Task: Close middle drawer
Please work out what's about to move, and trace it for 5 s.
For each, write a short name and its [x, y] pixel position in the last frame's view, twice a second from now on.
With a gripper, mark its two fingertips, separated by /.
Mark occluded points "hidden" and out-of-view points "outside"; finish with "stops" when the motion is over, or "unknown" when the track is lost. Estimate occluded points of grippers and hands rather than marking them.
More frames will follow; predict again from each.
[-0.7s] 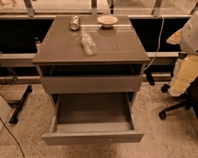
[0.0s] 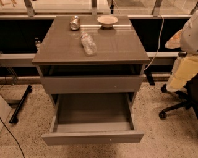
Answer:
robot gripper with yellow fingers: [166, 46]/[169, 89] [158, 72]/[158, 86] [152, 88]/[153, 93] [151, 90]/[152, 94] [147, 95]/[147, 99] [141, 103]/[141, 107] [137, 108]/[138, 112] [135, 112]/[135, 115] [131, 115]/[131, 119] [130, 122]/[130, 125] [128, 124]/[129, 127]

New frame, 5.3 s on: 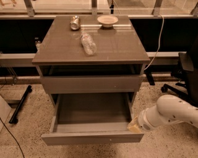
grey wooden drawer: [93, 116] [93, 116] [93, 116] [93, 115] [93, 112] [93, 110] [93, 107] [93, 105] [93, 102] [93, 101] [93, 98]
robot gripper with yellow fingers: [128, 126]/[128, 129] [126, 131]/[126, 133] [124, 135]/[124, 138] [123, 135]/[123, 137] [122, 134]/[122, 136] [121, 132]/[121, 134] [118, 129]/[118, 131] [116, 125]/[116, 127] [114, 122]/[114, 124] [111, 118]/[112, 121] [108, 113]/[108, 115]

